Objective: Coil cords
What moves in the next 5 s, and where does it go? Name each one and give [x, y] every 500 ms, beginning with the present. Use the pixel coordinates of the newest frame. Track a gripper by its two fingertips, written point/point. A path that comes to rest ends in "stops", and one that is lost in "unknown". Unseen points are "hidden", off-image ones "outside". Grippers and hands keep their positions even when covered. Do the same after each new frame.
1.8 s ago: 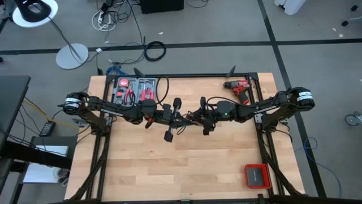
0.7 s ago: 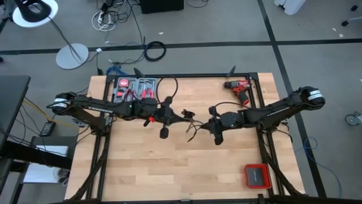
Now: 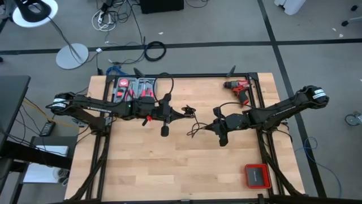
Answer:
black spool: [189, 111] [190, 107] [189, 104] [186, 101] [186, 94] [192, 100] [184, 103] [176, 105] [169, 110] [166, 117] [165, 121]
robot's left gripper: [185, 117]/[185, 117] [187, 113]/[187, 113] [186, 111]/[186, 111] [185, 107]/[185, 107] [185, 99]/[185, 99] [189, 106]/[189, 106] [185, 107]/[185, 107] [175, 111]/[175, 111] [164, 115]/[164, 115] [161, 121]/[161, 121] [160, 125]/[160, 125]
robot's right gripper: [205, 128]/[205, 128] [201, 130]/[201, 130] [196, 137]/[196, 137] [200, 141]/[199, 141] [199, 141]/[199, 141] [201, 140]/[201, 140] [206, 138]/[206, 138] [209, 131]/[209, 131] [211, 124]/[211, 124] [213, 117]/[213, 116] [215, 114]/[215, 114]

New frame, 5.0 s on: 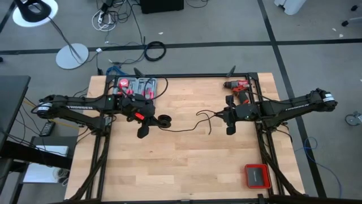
black spool: [165, 121] [166, 119] [164, 121] [164, 125] [175, 131] [190, 131] [192, 134] [189, 133] [186, 131] [182, 129] [177, 131]
thin black cord: [195, 122] [198, 120] [196, 118] [197, 117] [199, 119] [195, 122] [190, 124] [188, 131] [194, 136] [196, 129] [198, 122]
robot's left gripper: [160, 125]/[160, 125] [162, 123]/[162, 123] [160, 125]/[160, 125] [160, 129]/[160, 129] [171, 134]/[171, 134] [186, 135]/[186, 135] [188, 137]/[188, 137] [185, 135]/[185, 135] [182, 134]/[182, 134] [176, 133]/[176, 133] [172, 135]/[172, 135]
robot's right gripper: [215, 114]/[215, 114] [216, 113]/[216, 112] [212, 108]/[212, 108] [211, 101]/[211, 101] [207, 104]/[207, 104] [199, 108]/[199, 108] [193, 116]/[193, 115] [198, 125]/[198, 125] [206, 126]/[206, 126] [209, 118]/[209, 118] [209, 108]/[209, 108]

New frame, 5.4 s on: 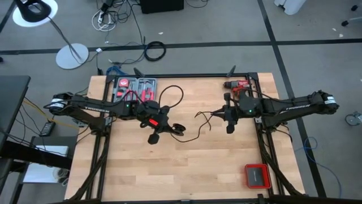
black spool: [178, 129] [178, 130] [178, 130] [178, 131] [181, 131] [188, 134] [191, 132] [189, 132] [187, 132] stops
thin black cord: [198, 126] [200, 123] [201, 120] [201, 118] [195, 116] [191, 121] [183, 127] [190, 131] [193, 130] [192, 121] [190, 112]
robot's left gripper: [174, 133]/[174, 133] [176, 133]/[176, 133] [174, 135]/[174, 135] [173, 134]/[173, 134] [174, 134]/[174, 134] [183, 137]/[183, 137] [186, 135]/[186, 135] [184, 135]/[184, 135] [182, 135]/[182, 135] stops
robot's right gripper: [211, 114]/[211, 113] [215, 112]/[215, 112] [217, 104]/[217, 104] [212, 102]/[212, 102] [204, 98]/[204, 97] [193, 108]/[193, 108] [190, 117]/[190, 116] [199, 126]/[199, 125] [206, 113]/[206, 113] [204, 103]/[204, 103] [197, 97]/[197, 97]

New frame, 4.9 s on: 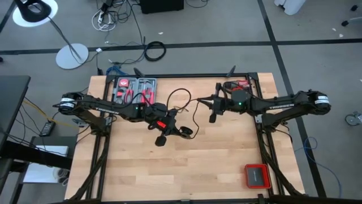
black spool: [186, 133] [187, 133] [189, 133] [192, 130] [193, 128] [188, 126] [183, 126] [184, 129] [191, 136] [196, 136] [196, 135]
thin black cord: [191, 114] [188, 109] [186, 117] [186, 120] [185, 123] [185, 125] [189, 126] [189, 125] [189, 124] [191, 126] [191, 127]
robot's left gripper: [181, 135]/[181, 135] [181, 136]/[181, 136] [184, 136]/[184, 136] [187, 134]/[187, 134] [190, 130]/[190, 130] [183, 129]/[183, 129] [178, 129]/[178, 129] [179, 130]/[179, 130] [188, 141]/[188, 141] [192, 141]/[192, 141] [192, 140]/[192, 140]
robot's right gripper: [198, 99]/[198, 99] [193, 97]/[193, 97] [187, 105]/[187, 105] [184, 114]/[184, 114] [188, 125]/[188, 125] [198, 128]/[198, 128] [204, 128]/[204, 127] [198, 124]/[198, 124] [192, 119]/[192, 118] [191, 123]/[191, 123] [190, 124]/[190, 124]

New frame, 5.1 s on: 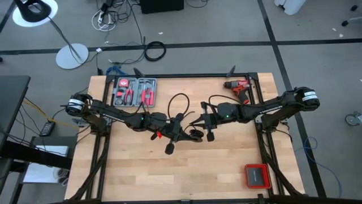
thin black cord: [191, 127] [191, 127] [190, 127] [190, 127] [190, 128] [189, 131] [189, 134] [189, 136] stops
robot's left gripper: [192, 140]/[192, 140] [192, 140]/[192, 140] [192, 139]/[192, 139] [192, 140]/[192, 140] [191, 141]/[191, 141] [190, 143]/[190, 143] [193, 137]/[193, 137] [193, 132]/[193, 132] [188, 134]/[188, 134] [186, 136]/[186, 136] [186, 142]/[186, 142]
robot's right gripper: [190, 124]/[190, 124] [190, 124]/[190, 124] [190, 123]/[190, 123] [190, 123]/[190, 122] [192, 126]/[192, 126] [189, 126]/[188, 126] [189, 127]/[189, 127] [191, 130]/[191, 130] [193, 131]/[193, 130] [195, 129]/[194, 125] [195, 118]/[195, 115]

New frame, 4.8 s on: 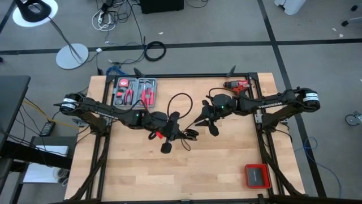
black spool: [191, 135] [191, 138] [191, 138] [191, 137] [192, 132] [192, 128] [193, 124] [193, 122] [194, 120] [193, 122] [187, 125]
thin black cord: [187, 137] [188, 138] [188, 137] [188, 137] [188, 135] [188, 134] [188, 132] [187, 130] [187, 127] [188, 129] [191, 129]
robot's left gripper: [187, 138]/[187, 138] [187, 143]/[187, 143] [187, 142]/[187, 142] [187, 142]/[187, 142] [189, 138]/[189, 138] [189, 133]/[189, 133] [190, 129]/[190, 129] [191, 126]/[191, 126] [191, 124]/[191, 124] [191, 126]/[191, 127] [183, 131]/[183, 131]
robot's right gripper: [195, 125]/[194, 122] [195, 114]/[195, 110] [195, 112]/[195, 109] [196, 113]/[195, 109] [194, 122]/[193, 119] [194, 142]/[193, 139] [192, 144]/[191, 141] [191, 144]/[189, 141] [189, 140]/[188, 138] [191, 139]/[191, 139] [198, 136]/[198, 136]

